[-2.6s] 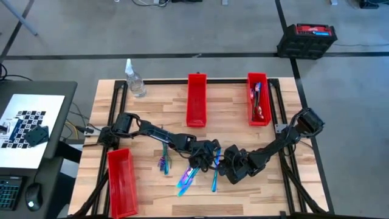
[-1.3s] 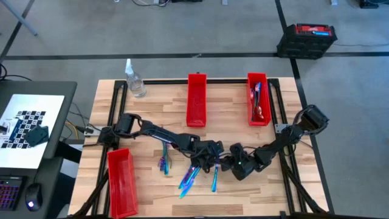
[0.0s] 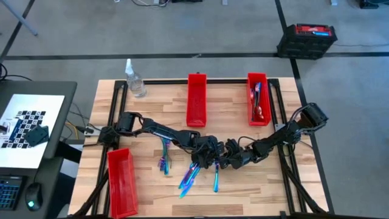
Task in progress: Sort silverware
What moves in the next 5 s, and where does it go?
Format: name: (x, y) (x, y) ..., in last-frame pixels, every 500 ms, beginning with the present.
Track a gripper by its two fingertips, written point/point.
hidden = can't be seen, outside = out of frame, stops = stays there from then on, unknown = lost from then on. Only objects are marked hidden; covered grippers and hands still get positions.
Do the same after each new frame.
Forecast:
iridescent knife: (217, 170) (217, 170) (219, 173) (222, 177) (223, 179) (223, 179) (221, 177) (220, 175) stops
iridescent knife: (193, 177) (193, 177) (193, 177) (194, 178) (194, 178) (194, 178) (194, 178) (195, 179) (198, 180) (202, 182) (202, 182)
left gripper: (215, 163)/(218, 153) (215, 163)/(218, 152) (214, 162)/(217, 151) (212, 160)/(216, 151) (211, 165)/(215, 155) (210, 173)/(215, 163) (211, 176)/(215, 166) (212, 177)/(216, 167) (215, 173)/(219, 163) (218, 170)/(222, 159) (213, 166)/(217, 156)
right gripper: (215, 162)/(215, 159) (215, 162)/(215, 160) (220, 170)/(221, 167) (227, 179)/(228, 176) (229, 182)/(230, 180) (227, 182)/(228, 179) (222, 177)/(223, 175) (219, 173)/(220, 170) (219, 172)/(220, 169) (220, 172)/(221, 168) (222, 174)/(222, 168)

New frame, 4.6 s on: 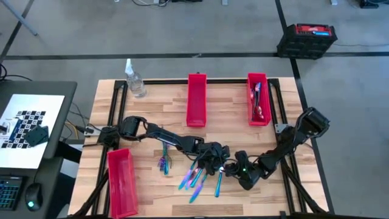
iridescent knife: (202, 182) (202, 182) (202, 182) (198, 181) (193, 180) (188, 178) (181, 177) stops
iridescent knife: (191, 169) (190, 170) (189, 170) (186, 169) (183, 168) (180, 167) (173, 164) stops
iridescent knife: (196, 170) (196, 170) (195, 170) (192, 169) (189, 168) (185, 167) (179, 164) stops
iridescent knife: (202, 168) (201, 168) (201, 167) (198, 166) (195, 165) (191, 164) (185, 161) stops
left gripper: (218, 169)/(222, 158) (212, 165)/(216, 156) (206, 163)/(210, 155) (203, 165)/(205, 158) (199, 167)/(201, 161) (194, 169)/(196, 164) (194, 166)/(196, 161) (213, 163)/(218, 154) (216, 163)/(222, 154) stops
right gripper: (220, 172)/(221, 168) (222, 175)/(222, 168) (224, 178)/(223, 168) (223, 177)/(222, 168) (222, 177)/(221, 168) (221, 177)/(220, 167) (221, 175)/(220, 165) (221, 168)/(220, 159) (218, 166)/(217, 159) stops

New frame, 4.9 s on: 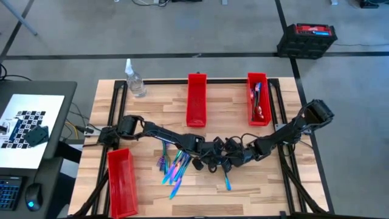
iridescent knife: (224, 168) (224, 168) (224, 168) (224, 168) (224, 169) (223, 170) (223, 171) (221, 172) (220, 173) (220, 165) (220, 158)
left gripper: (216, 164)/(222, 155) (216, 164)/(222, 155) (216, 164)/(222, 155) (216, 164)/(222, 155) (216, 164)/(222, 155) (217, 163)/(222, 155) (219, 162)/(221, 156) (219, 162)/(219, 159) (217, 161)/(218, 158) (215, 157)/(216, 155) (212, 153)/(214, 151)
right gripper: (218, 164)/(217, 157) (218, 164)/(217, 157) (218, 164)/(217, 157) (218, 164)/(217, 157) (218, 164)/(217, 158) (217, 166)/(216, 160) (217, 166)/(216, 160) (216, 166)/(216, 160) (217, 165)/(216, 157) (224, 162)/(224, 153) (232, 160)/(232, 150)

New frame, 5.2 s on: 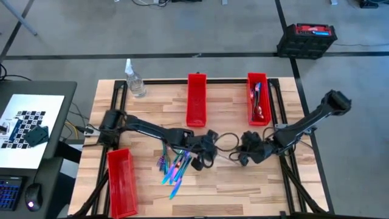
iridescent knife: (220, 155) (200, 133) (195, 120) (195, 112) (198, 111) stops
left gripper: (211, 152)/(213, 150) (198, 134)/(200, 131) (194, 122)/(196, 120) (194, 115)/(196, 114) (197, 116)/(199, 115) (196, 119)/(200, 113) (185, 146)/(188, 136) (178, 164)/(178, 153) stops
right gripper: (235, 159)/(235, 148) (240, 153)/(239, 144) (240, 153)/(239, 144) (240, 154)/(238, 144) (238, 155)/(236, 145) (236, 157)/(234, 147) (216, 163)/(214, 153) (192, 165)/(193, 157) (186, 164)/(186, 156) (187, 164)/(187, 158) (188, 164)/(189, 160)

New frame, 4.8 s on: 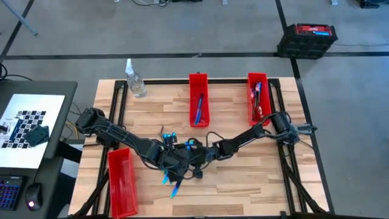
iridescent knife: (182, 176) (186, 178) (199, 180) (200, 179) (201, 177) (201, 176) (202, 177) (203, 176) (207, 171) (212, 165) (213, 164)
left gripper: (177, 167)/(177, 155) (178, 167)/(178, 156) (182, 171)/(182, 160) (186, 177)/(186, 167) (196, 188)/(196, 179) (202, 195)/(203, 187) (200, 189)/(201, 183) (199, 178)/(200, 174) (202, 170)/(204, 164) (204, 163)/(208, 155) (209, 163)/(213, 155)
right gripper: (187, 164)/(188, 159) (192, 165)/(193, 162) (203, 168)/(204, 165) (204, 167)/(205, 164) (205, 165)/(206, 162) (205, 164)/(206, 161) (208, 168)/(207, 159) (211, 172)/(209, 157) (213, 170)/(213, 157) (216, 169)/(218, 156) (213, 164)/(214, 153)

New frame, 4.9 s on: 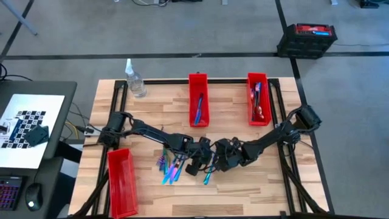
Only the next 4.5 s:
left gripper: (208, 162)/(211, 154) (213, 167)/(217, 158) (213, 164)/(218, 155) (215, 160)/(219, 151) stops

